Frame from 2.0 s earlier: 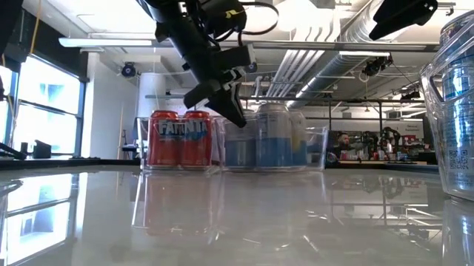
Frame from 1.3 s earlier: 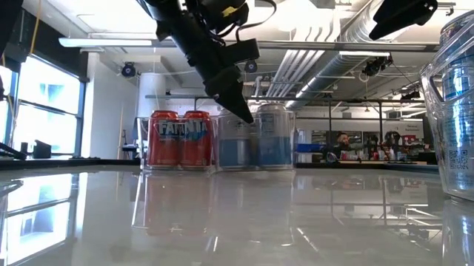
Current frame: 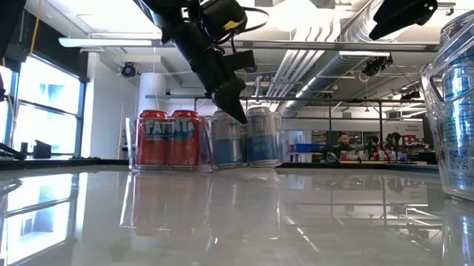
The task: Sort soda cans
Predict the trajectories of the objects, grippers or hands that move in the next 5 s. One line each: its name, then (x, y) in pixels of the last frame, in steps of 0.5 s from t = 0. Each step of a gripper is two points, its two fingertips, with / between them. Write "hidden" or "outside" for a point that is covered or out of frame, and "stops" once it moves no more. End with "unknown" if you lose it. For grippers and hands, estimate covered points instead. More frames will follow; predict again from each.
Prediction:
clear bin of white and blue cans: (245, 140) (246, 144) (246, 144) (246, 144) (251, 144) stops
clear bin of Red Bull cans: (453, 118) (453, 118) (453, 118) (453, 118) (453, 118) (453, 118) (453, 118) (453, 118) (450, 118) (432, 119) (406, 124)
blue Red Bull can: hidden hidden hidden hidden hidden hidden hidden hidden hidden (453, 96) (415, 102)
robot's left gripper: (242, 121)/(242, 121) (240, 112)/(243, 114) (197, 63)/(196, 61) (105, 131)/(105, 131) (134, 144)/(134, 144) (139, 144)/(139, 144) (133, 115)/(133, 115) (136, 108)/(136, 108) (142, 114)/(142, 114) (148, 111)/(148, 111) (149, 110)/(149, 110)
robot's right gripper: (377, 21)/(373, 37) (377, 22)/(373, 37) (377, 22)/(373, 38) (370, 23)/(366, 35) (369, 21)/(366, 33) (368, 22)/(365, 34) outside outside outside outside (414, 149)/(414, 149)

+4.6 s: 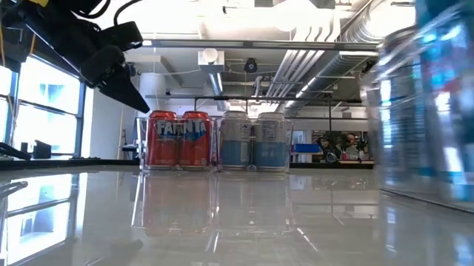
clear bin of Red Bull cans: (428, 120) (400, 125) (372, 129) (371, 130) (370, 132) (370, 132) (370, 132) (370, 132) (368, 132) (364, 128) (352, 125)
blue Red Bull can: (453, 96) (406, 104) (358, 112) (355, 113) (353, 115) (353, 115) (353, 115) (353, 115) (354, 115) (357, 112) (364, 111)
robot's left gripper: (148, 111)/(148, 111) (153, 107)/(153, 107) (186, 105)/(186, 105) (223, 90)/(220, 90) (245, 45)/(231, 42) (291, 64)/(267, 65) (304, 103)/(287, 109) (308, 110)/(300, 114) (307, 110)/(304, 111) (312, 103)/(312, 103) (335, 89)/(335, 89)
robot's right gripper: outside (400, 149)/(400, 149) (363, 144)/(362, 144) (359, 139)/(345, 135) (377, 79)/(365, 82) outside (434, 47)/(445, 54) (412, 109)/(426, 111) (397, 126)/(402, 127) (384, 137)/(384, 137) (350, 126)/(350, 126)

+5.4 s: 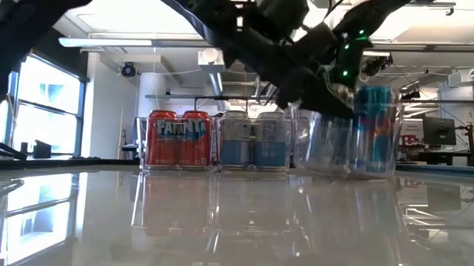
clear bin of Red Bull cans: (346, 137) (336, 141) (333, 143) (336, 144) (335, 144) (335, 144) (335, 144) (335, 144) (335, 144) (332, 145) (330, 146)
blue Red Bull can: (372, 130) (358, 134) (352, 136) (353, 137) (353, 137) (353, 137) (353, 137) (352, 137) (345, 138) (341, 138) (338, 139)
robot's left gripper: (353, 109)/(353, 109) (344, 118)/(344, 118) (341, 123)/(341, 123) (336, 124)/(339, 125) (328, 102)/(332, 102) (307, 67)/(310, 64) (226, 56)/(228, 55) (206, 72)/(208, 71) stops
robot's right gripper: (333, 130)/(333, 130) (315, 137)/(315, 137) (301, 142)/(301, 142) (302, 141)/(300, 139) (307, 116)/(306, 111) (314, 68)/(315, 69) (349, 78)/(343, 84) (339, 121)/(336, 121) (330, 130)/(330, 130) (332, 134)/(332, 134) (333, 136)/(333, 136)

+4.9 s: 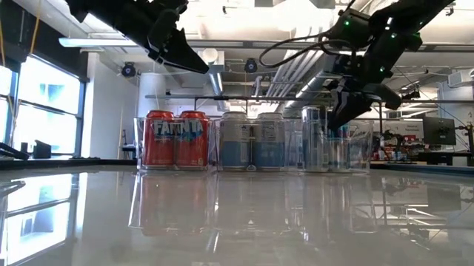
robot's left gripper: (206, 72)/(208, 71) (206, 72)/(208, 71) (206, 65)/(209, 62) (173, 49)/(176, 47) (117, 105)/(118, 105) (134, 135)/(134, 135) (138, 133)/(138, 133) (138, 133)/(138, 133) (139, 133)/(139, 133) (136, 115)/(136, 115) (142, 50)/(142, 50)
robot's right gripper: (334, 136)/(334, 136) (335, 139)/(334, 138) (330, 108)/(322, 107) (343, 64)/(337, 69) (384, 79)/(382, 84) (378, 101)/(378, 102) (377, 118)/(379, 118) (378, 136)/(382, 134) (374, 137)/(377, 135) (380, 104)/(385, 104) (370, 25)/(368, 35)

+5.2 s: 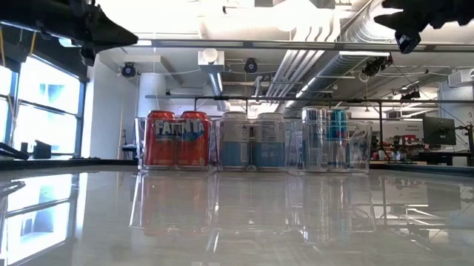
robot's left gripper: (138, 40)/(138, 40) (124, 42)/(124, 42) (114, 63)/(114, 63) (112, 47)/(112, 47) (112, 57)/(111, 57) stops
robot's right gripper: (380, 9)/(373, 21) outside/(392, 3) (405, 7)/(390, 19) (404, 15)/(389, 27) (386, 53)/(376, 63) (386, 58)/(376, 67) stops

